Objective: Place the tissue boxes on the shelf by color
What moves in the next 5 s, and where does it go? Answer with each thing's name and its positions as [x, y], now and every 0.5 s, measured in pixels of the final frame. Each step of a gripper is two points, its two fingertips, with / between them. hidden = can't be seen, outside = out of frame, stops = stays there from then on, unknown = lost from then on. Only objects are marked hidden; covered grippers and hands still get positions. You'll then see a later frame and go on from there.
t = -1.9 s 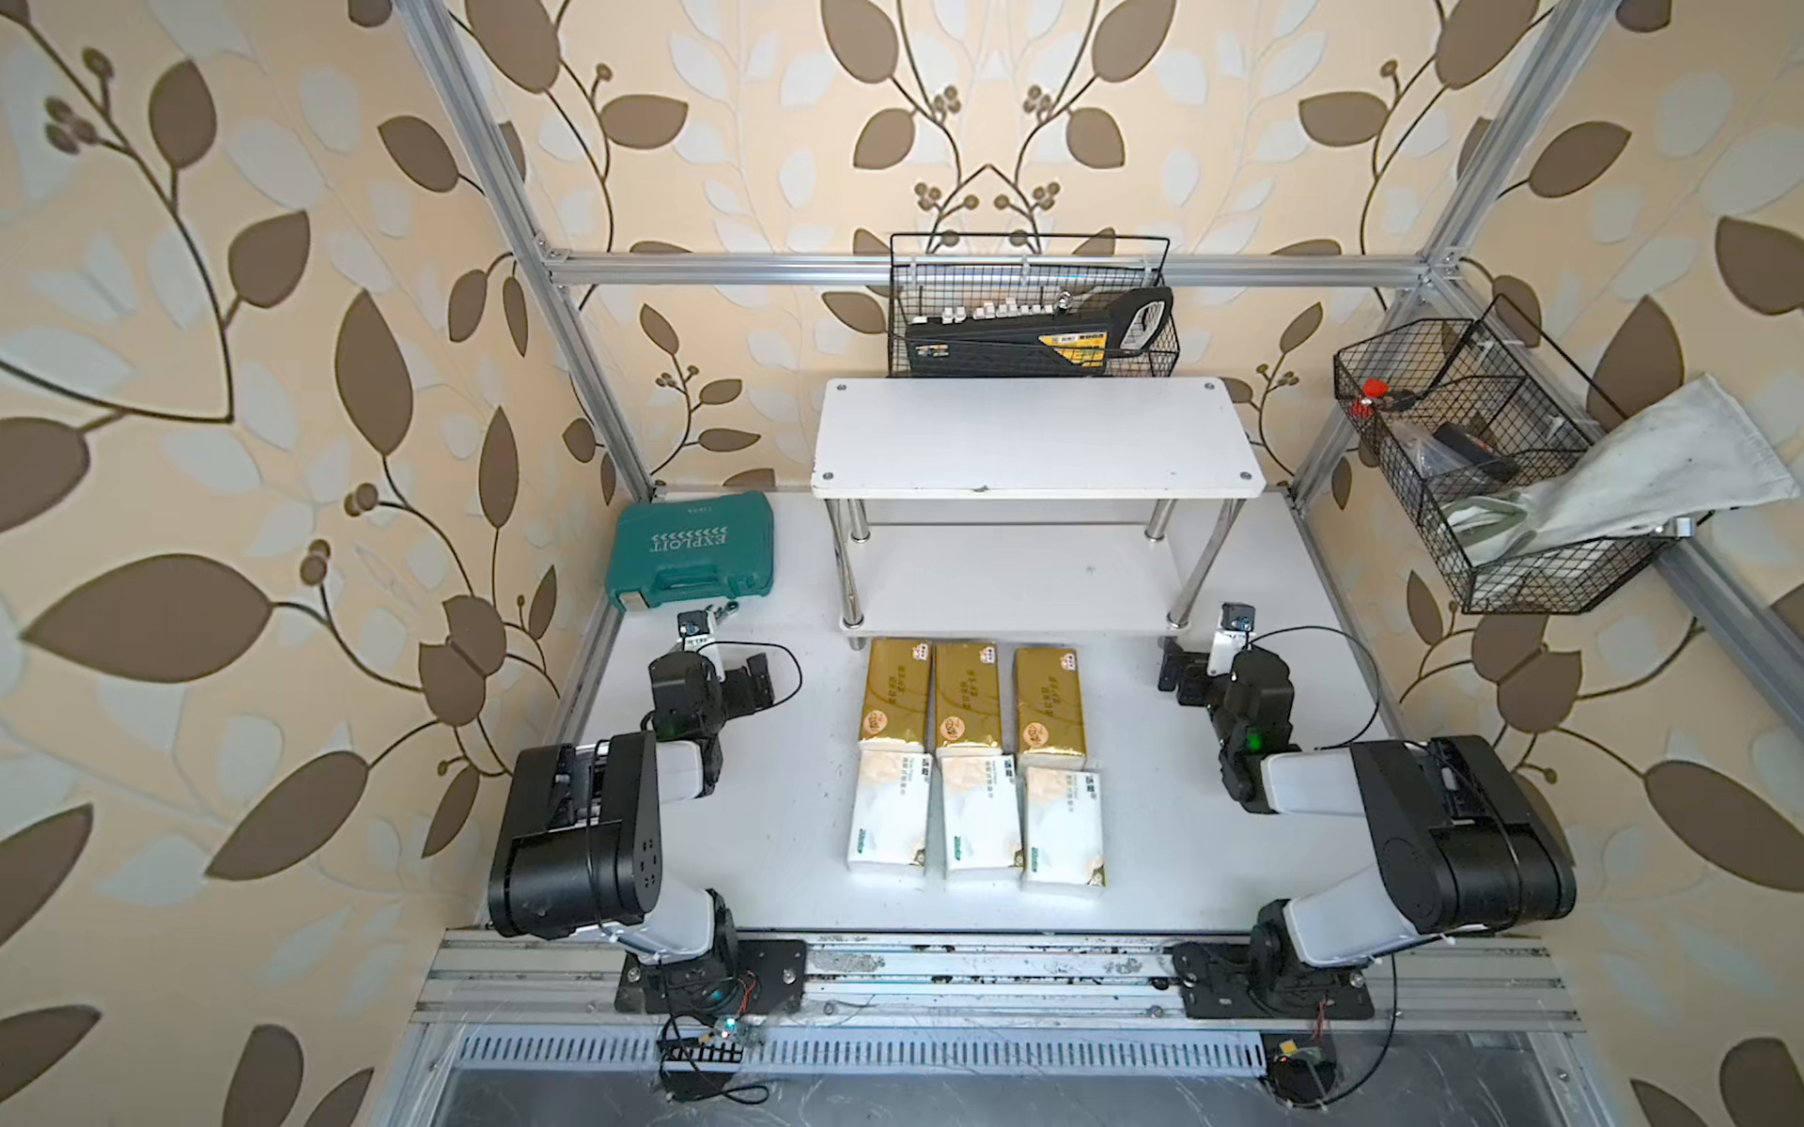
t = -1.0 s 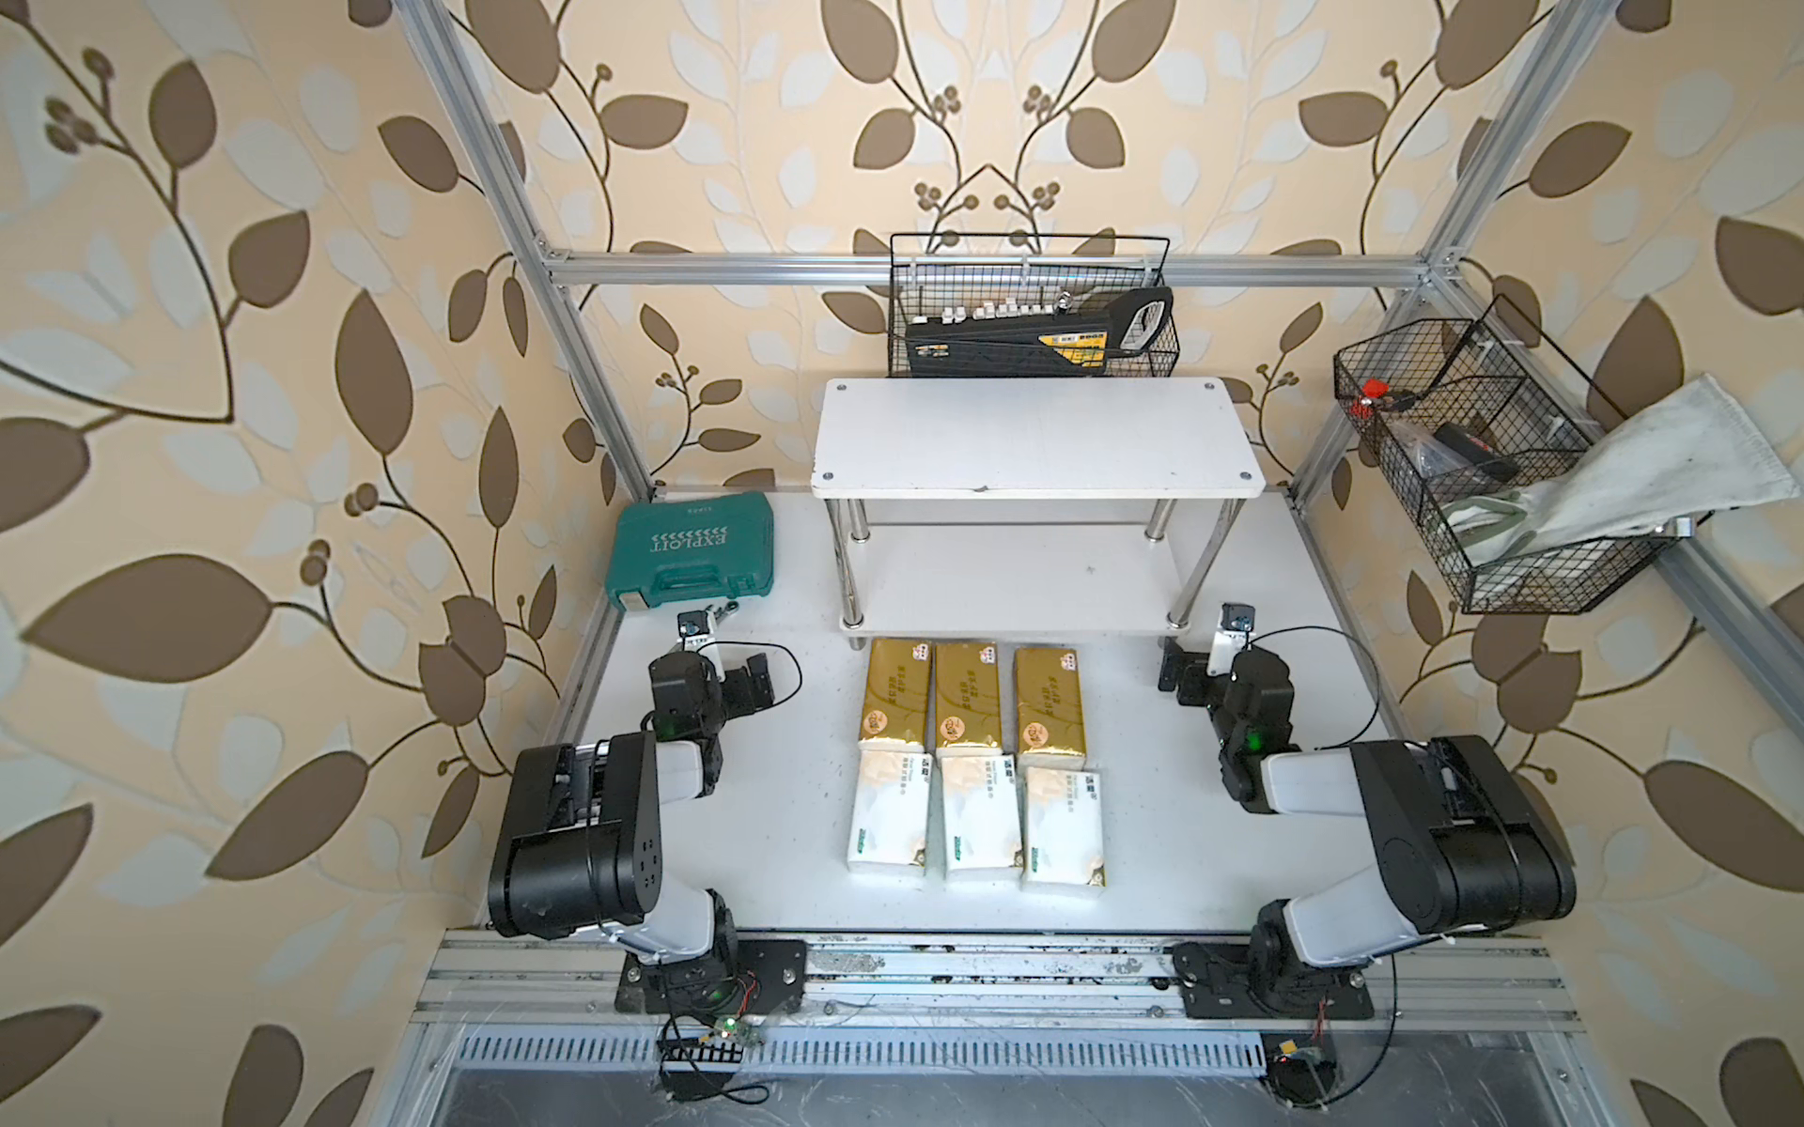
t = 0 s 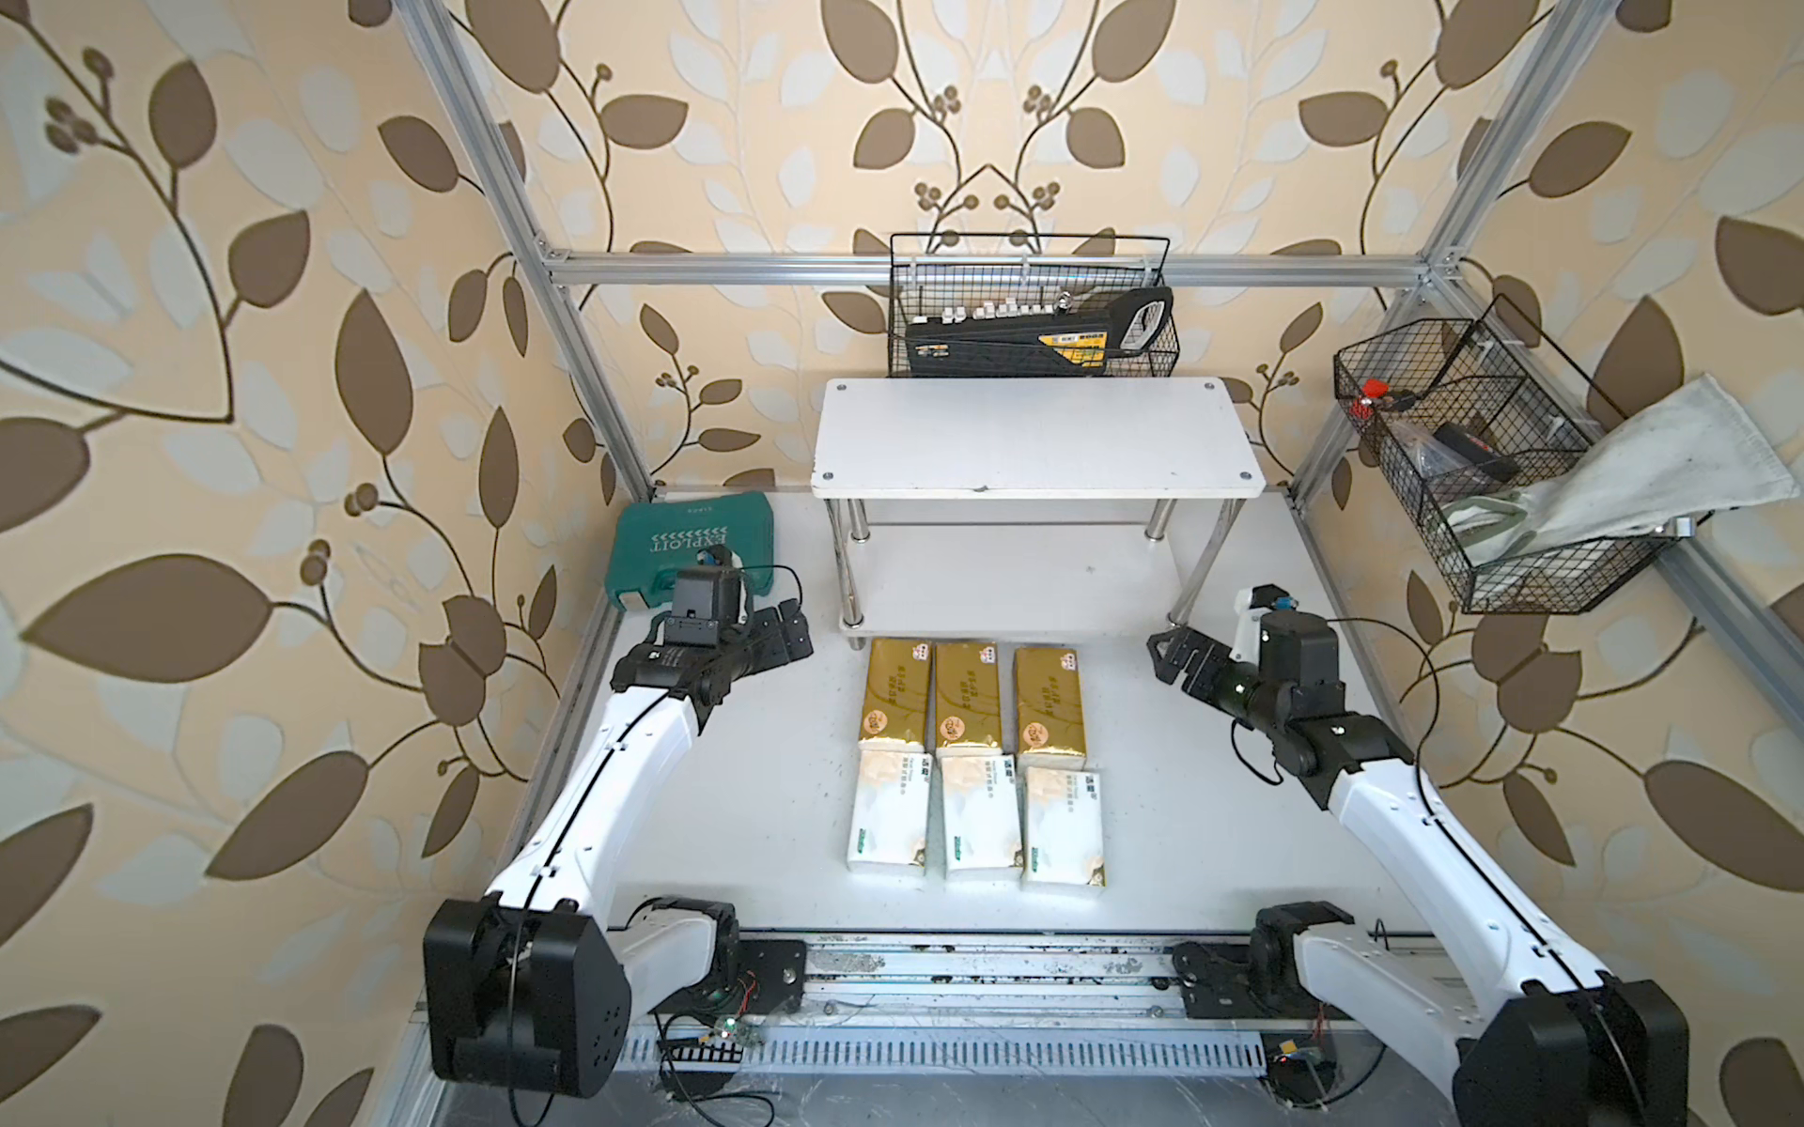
robot's left gripper: [735, 645]/[804, 623] [796, 694]/[864, 675] [842, 719]/[911, 712] [864, 713]/[933, 713] [853, 725]/[924, 726] [847, 743]/[922, 741] [858, 820]/[936, 826] [845, 829]/[922, 830] [852, 830]/[929, 835] [850, 841]/[925, 848] [839, 841]/[901, 844]
robot's right gripper: [1152, 641]/[1209, 669] [1051, 706]/[1120, 704] [1048, 717]/[1120, 715] [1063, 728]/[1137, 728] [1069, 732]/[1143, 733] [1075, 740]/[1149, 741] [1091, 745]/[1166, 746] stops

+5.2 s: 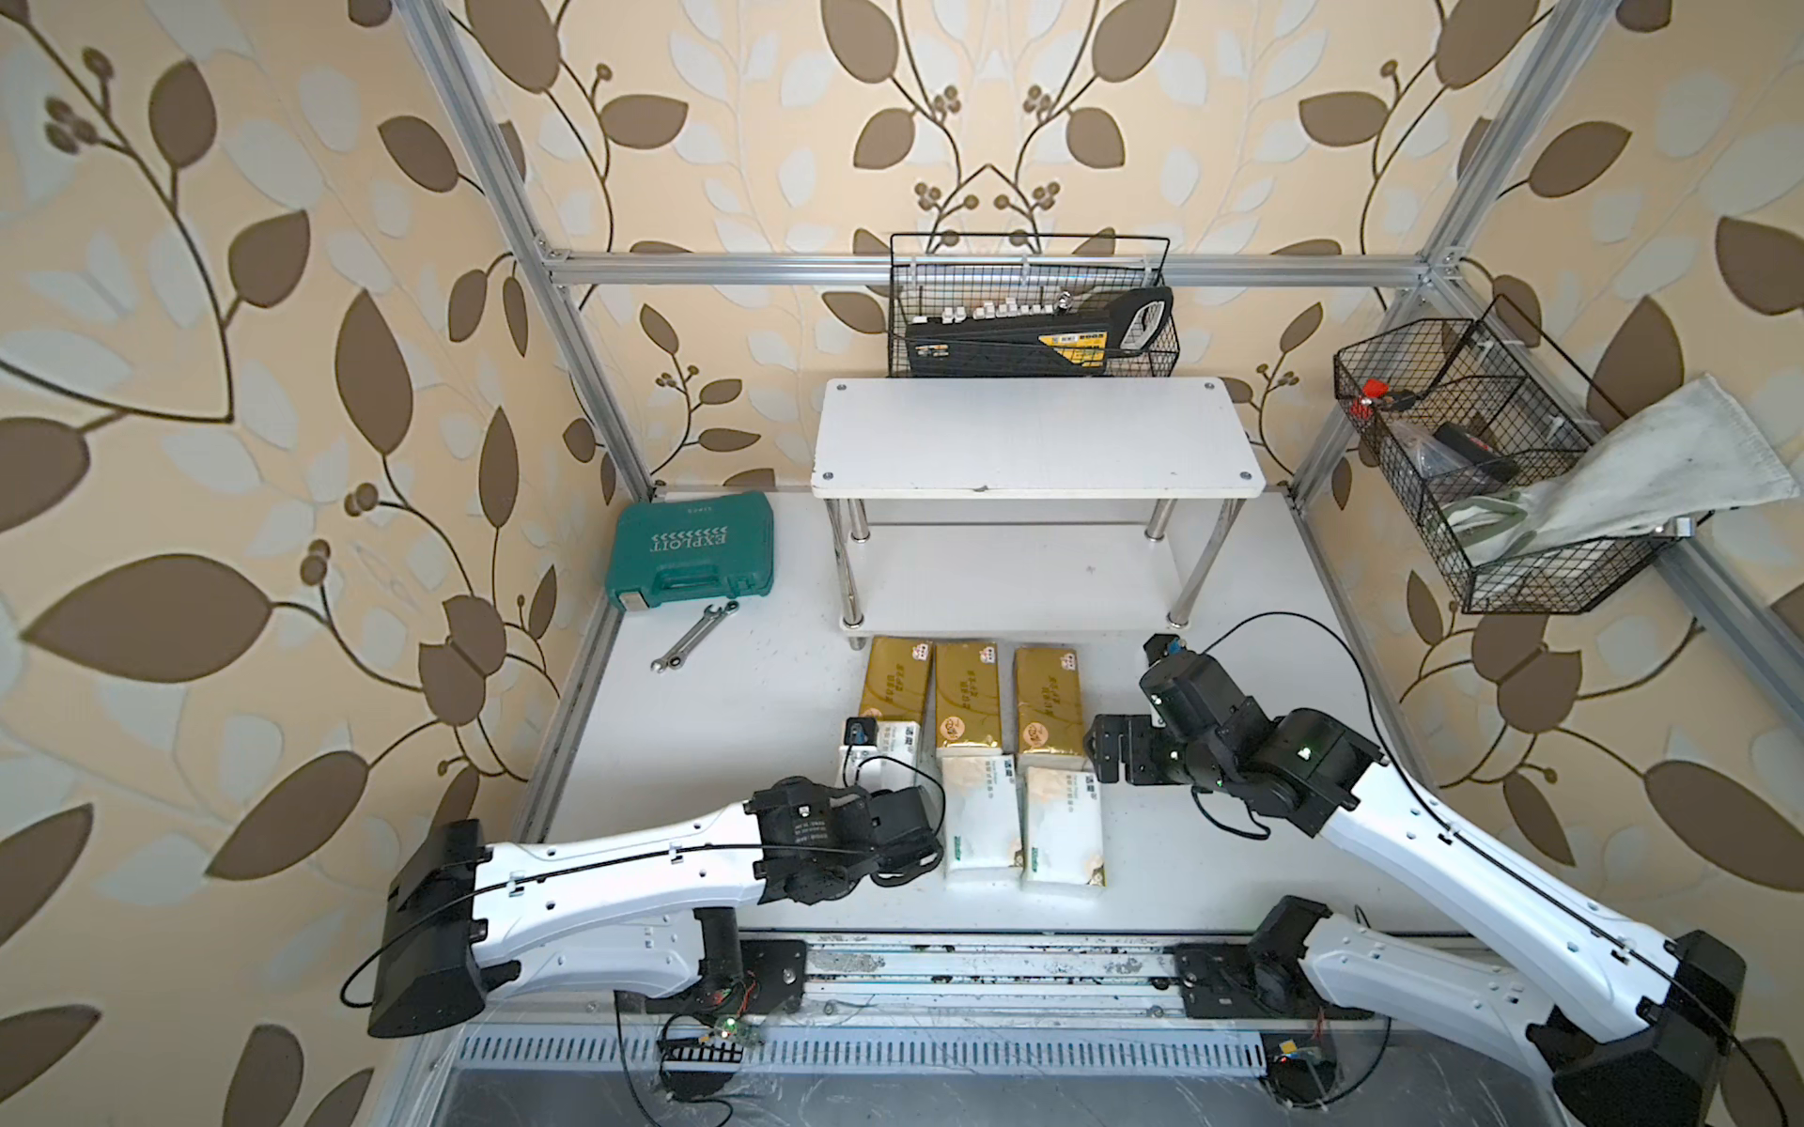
white tissue pack: [882, 786] [895, 702] [908, 617] [921, 578] [925, 563] stops
robot's left gripper: [842, 818]/[907, 821] [861, 706]/[928, 704] [877, 643]/[938, 644] [896, 598]/[953, 600] [896, 583]/[959, 585] [897, 585]/[961, 588] [900, 597]/[964, 601] [898, 611]/[967, 615] [900, 611]/[969, 618] [918, 609]/[984, 616] [902, 601]/[967, 607]
robot's right gripper: [1086, 744]/[1162, 743] [1039, 726]/[1106, 718] [1011, 755]/[1077, 736] [1023, 750]/[1091, 735] [1046, 753]/[1115, 741] [1046, 755]/[1116, 744] stops

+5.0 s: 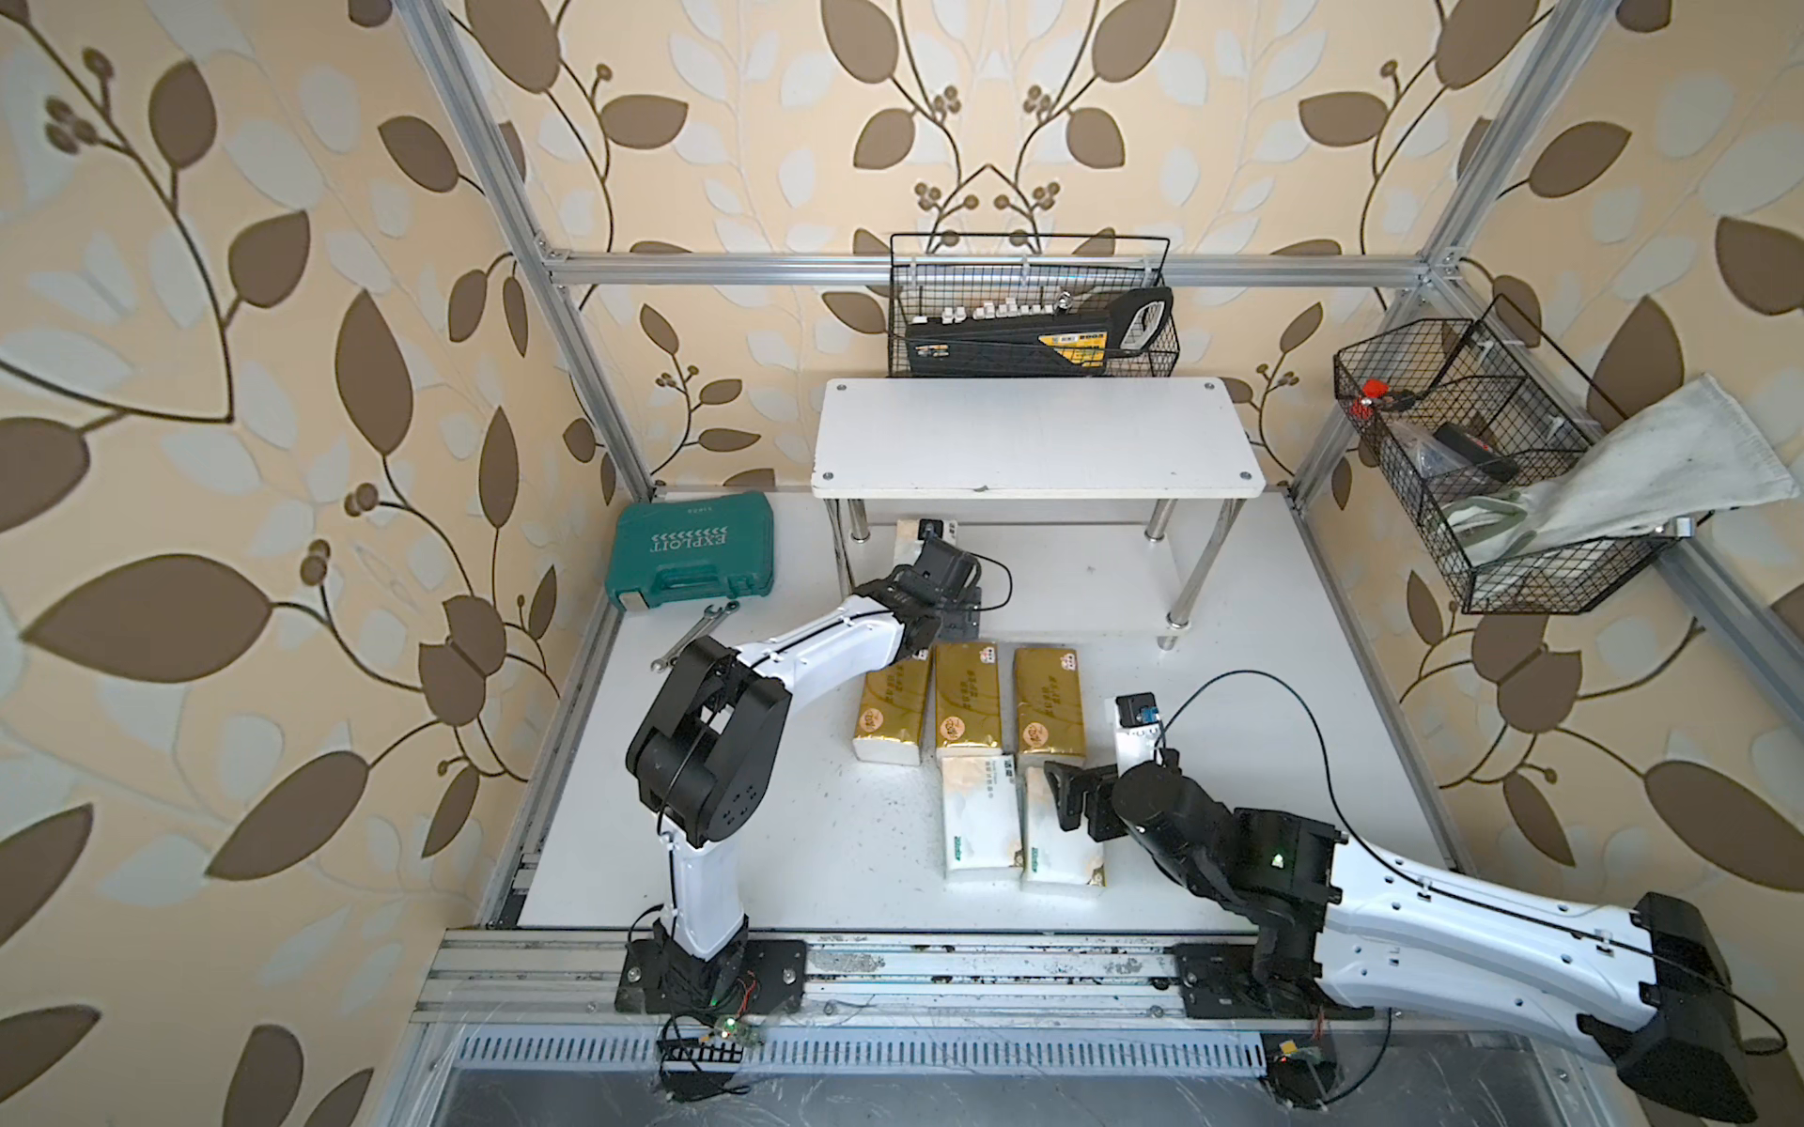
white tissue pack: [981, 814] [981, 814] [981, 814] [981, 814] [981, 814] [978, 817] [975, 820] [973, 817] [992, 744] [986, 622] [1006, 583]
robot's left gripper: [902, 601]/[967, 607] [927, 621]/[996, 631] [940, 759]/[1018, 772] [935, 816]/[1014, 823] [946, 820]/[1023, 829] [942, 831]/[1019, 840] [936, 845]/[1012, 855] [933, 848]/[998, 857] [956, 769]/[1025, 776] [956, 645]/[1019, 648] [981, 604]/[1039, 608]
robot's right gripper: [1048, 767]/[1120, 753] [1059, 769]/[1131, 757] [1089, 772]/[1166, 767] [1096, 782]/[1174, 776] [1095, 782]/[1173, 777] [1095, 783]/[1173, 776] [1098, 784]/[1176, 775] [1100, 784]/[1178, 775] [1093, 777]/[1169, 769] stops

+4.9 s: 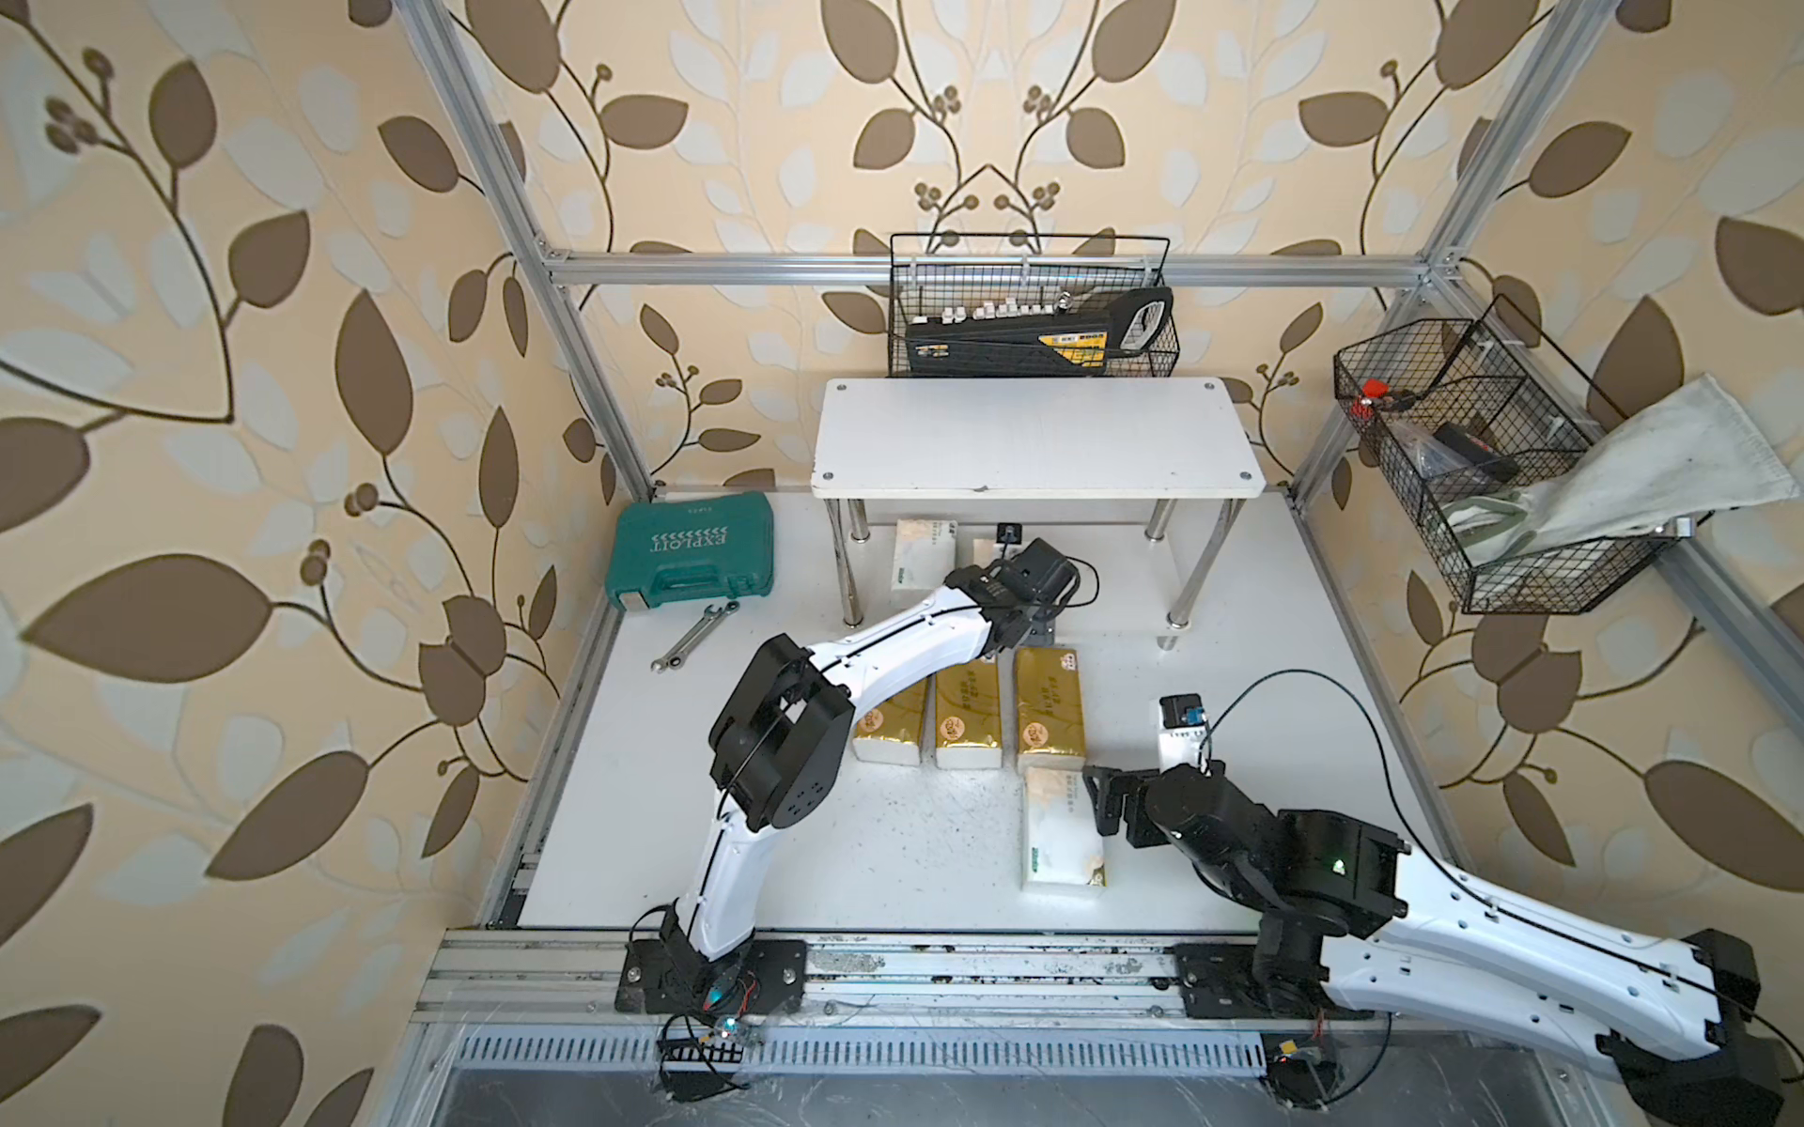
robot's left gripper: [976, 612]/[1035, 616] [988, 591]/[1045, 594] [985, 582]/[1044, 583] [980, 588]/[1043, 591] [983, 592]/[1046, 595] [986, 601]/[1050, 606] [991, 587]/[1056, 591] [994, 600]/[1061, 607] [992, 609]/[1062, 620] [1021, 637]/[1092, 651] [1015, 621]/[1084, 630]
robot's right gripper: [1087, 773]/[1162, 766] [1093, 774]/[1167, 769] [1103, 778]/[1179, 772] [1106, 778]/[1182, 775] [1107, 781]/[1182, 778] [1106, 782]/[1181, 779] [1107, 783]/[1182, 780] stops

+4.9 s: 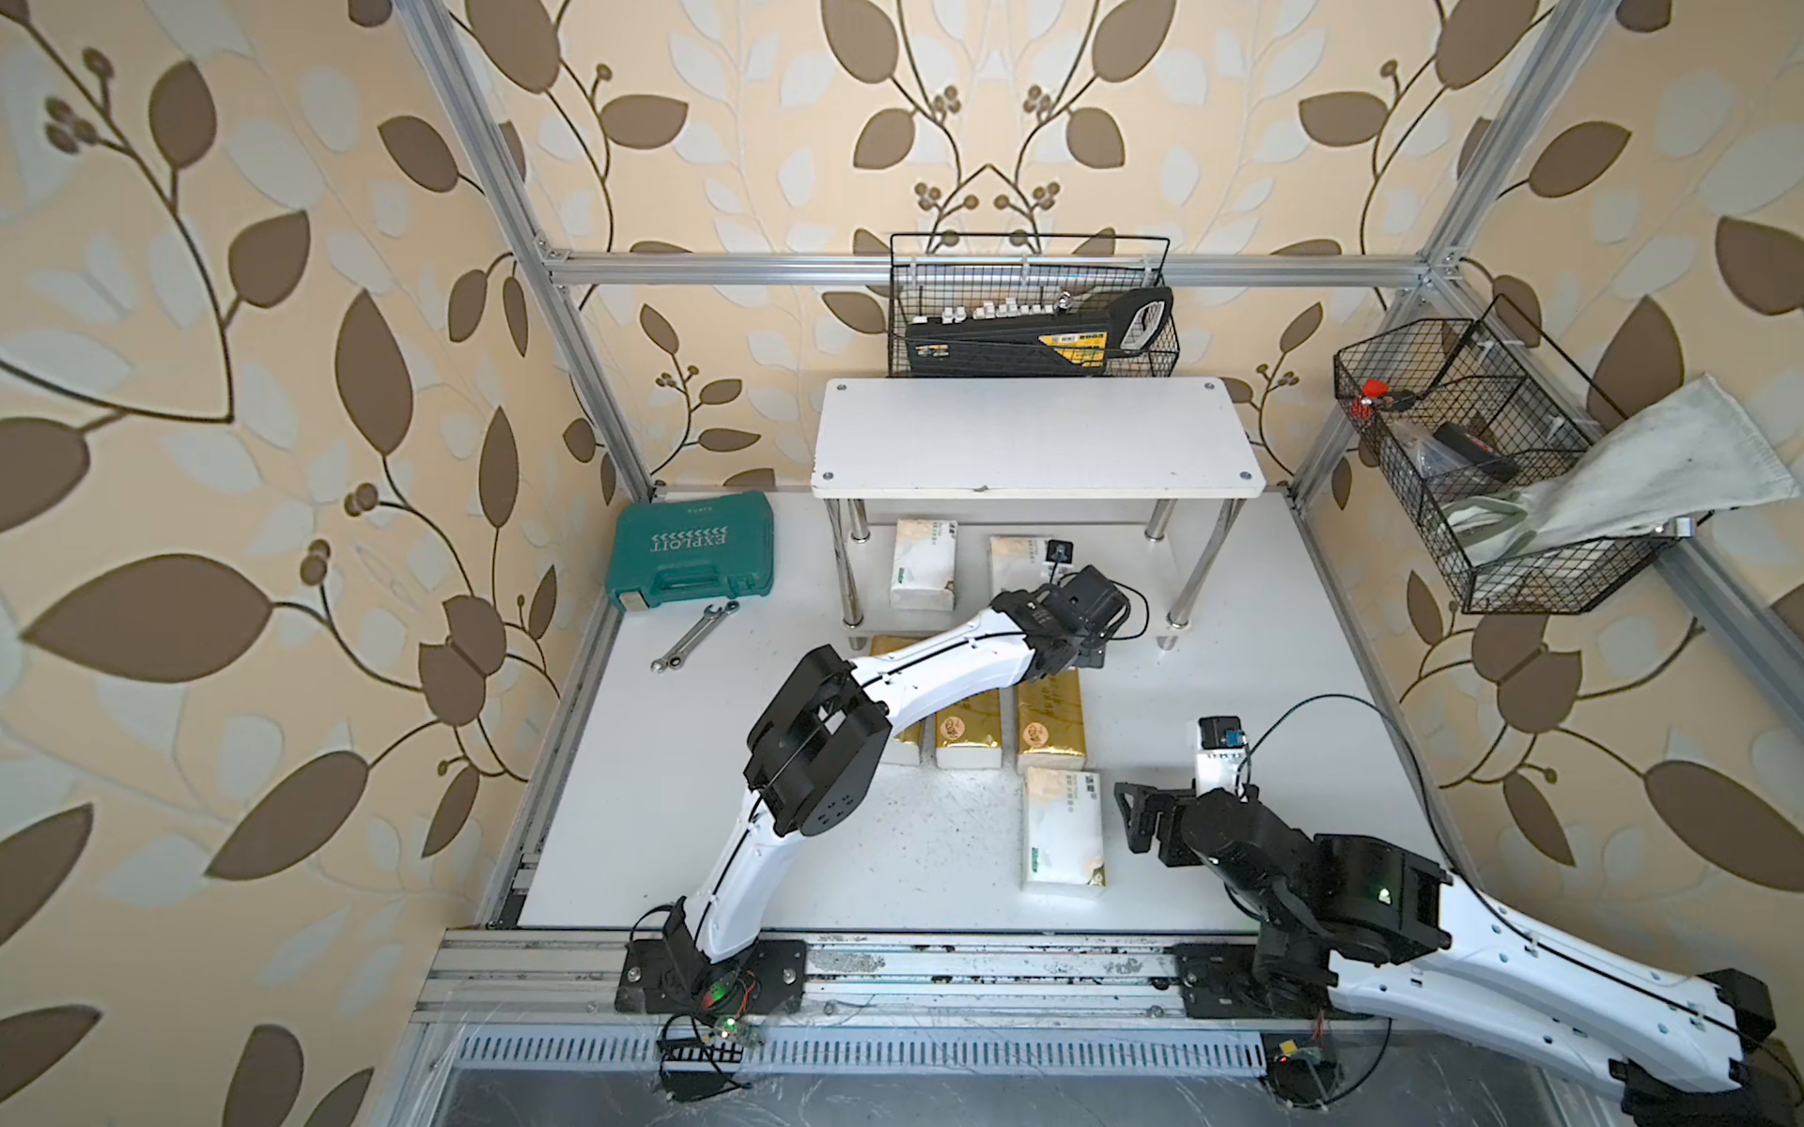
robot's left gripper: [1016, 623]/[1085, 632] [1026, 613]/[1094, 621] [1031, 611]/[1099, 618] [1027, 609]/[1094, 616] [1034, 607]/[1101, 614] [1043, 615]/[1112, 629] [986, 663]/[1063, 675] [895, 699]/[975, 697] [873, 707]/[954, 701] stops
robot's right gripper: [1118, 790]/[1193, 788] [1118, 791]/[1193, 789] [1118, 793]/[1194, 790] [1118, 794]/[1194, 791] [1120, 794]/[1196, 792] [1121, 795]/[1196, 793] [1077, 821]/[1152, 817] [1027, 842]/[1109, 842] [1021, 843]/[1101, 849] [1027, 845]/[1107, 852] [1033, 852]/[1114, 856]

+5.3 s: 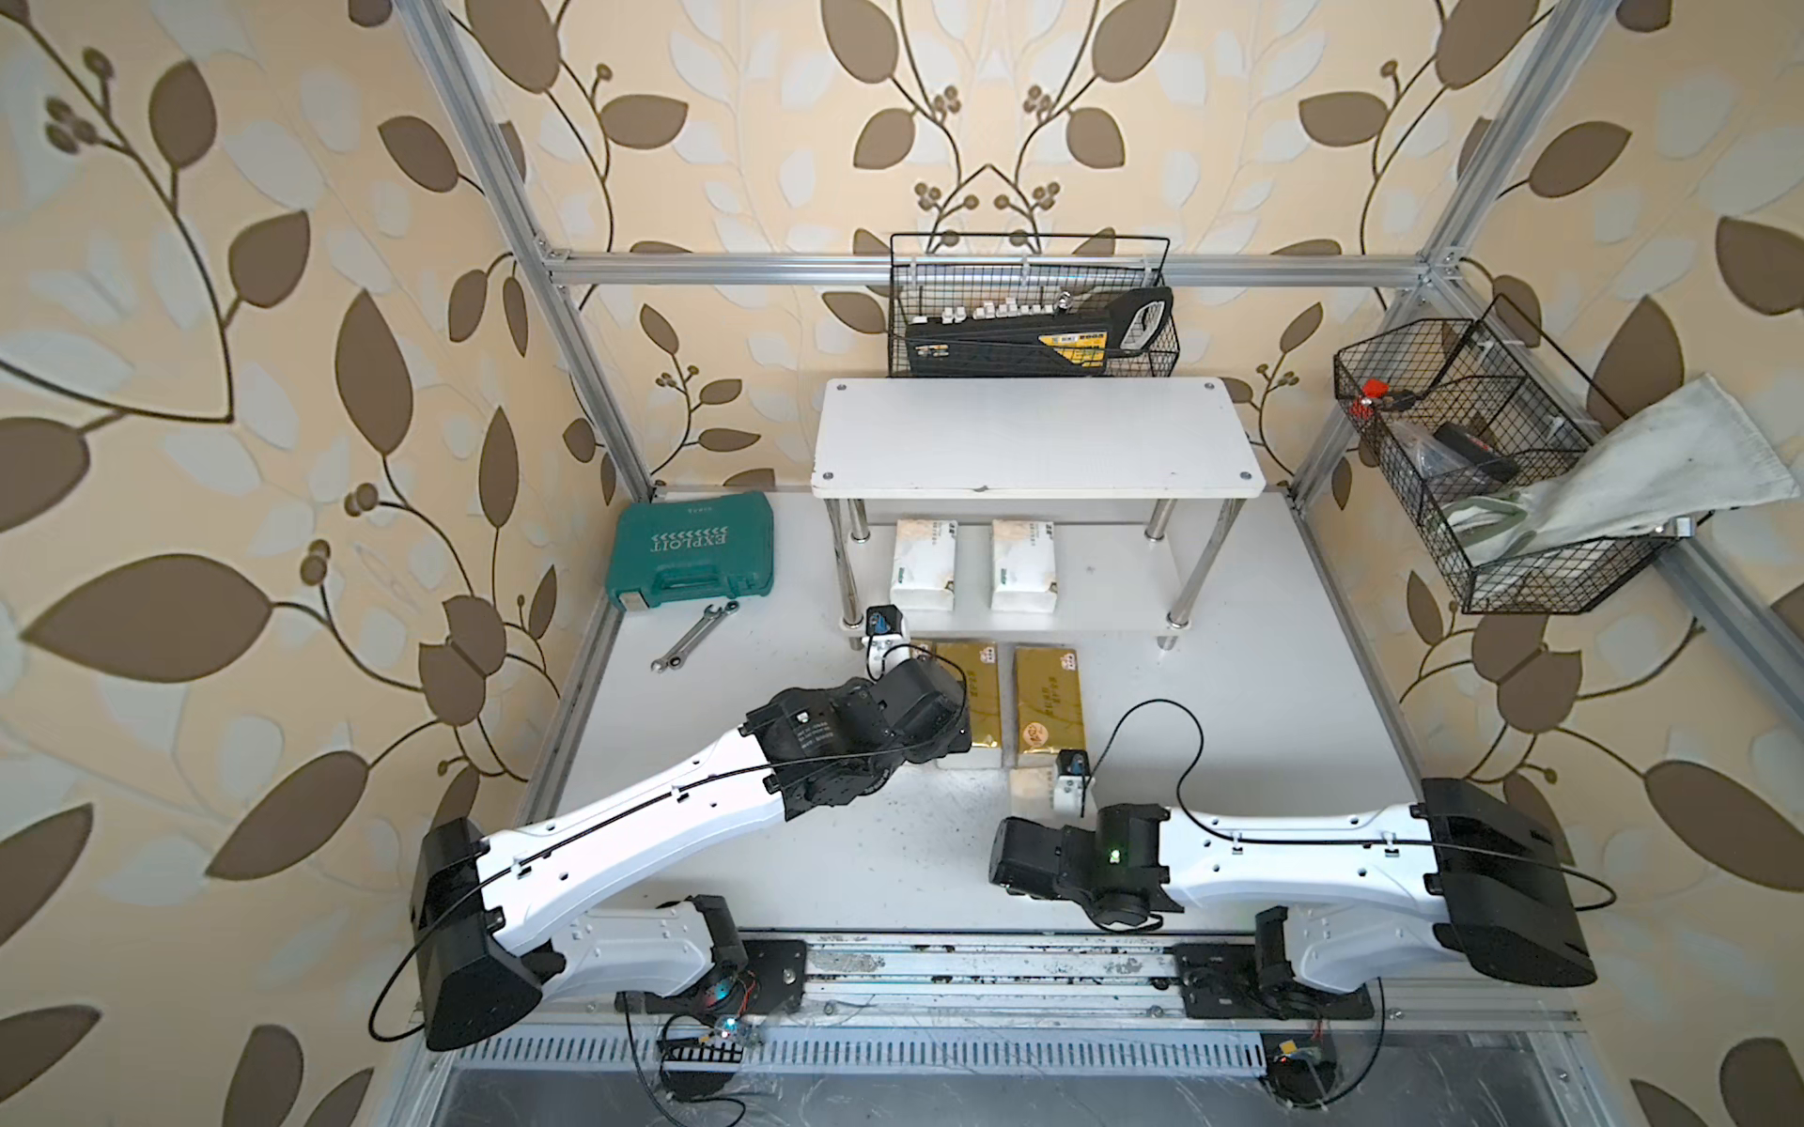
white tissue pack: [1051, 831] [1051, 829] [1056, 823] [1054, 824] [1055, 829] [1086, 812] [1117, 720] [1121, 639] [1113, 597] [1112, 579] [1116, 563]
robot's left gripper: [877, 706]/[957, 701] [875, 708]/[956, 704] [874, 711]/[954, 707] [872, 711]/[953, 706] [873, 711]/[953, 706] [872, 708]/[952, 703] [852, 690]/[931, 684] [849, 695]/[927, 693] stops
robot's right gripper: [1019, 854]/[1100, 857] [1015, 855]/[1095, 858] [1012, 856]/[1093, 857] [1006, 856]/[1085, 862] [1016, 863]/[1083, 867] [1052, 875]/[1109, 873] [1102, 742]/[1158, 754] [1086, 667]/[1140, 671] [1079, 626]/[1131, 631] [1080, 608]/[1129, 614] [1081, 588]/[1132, 596]

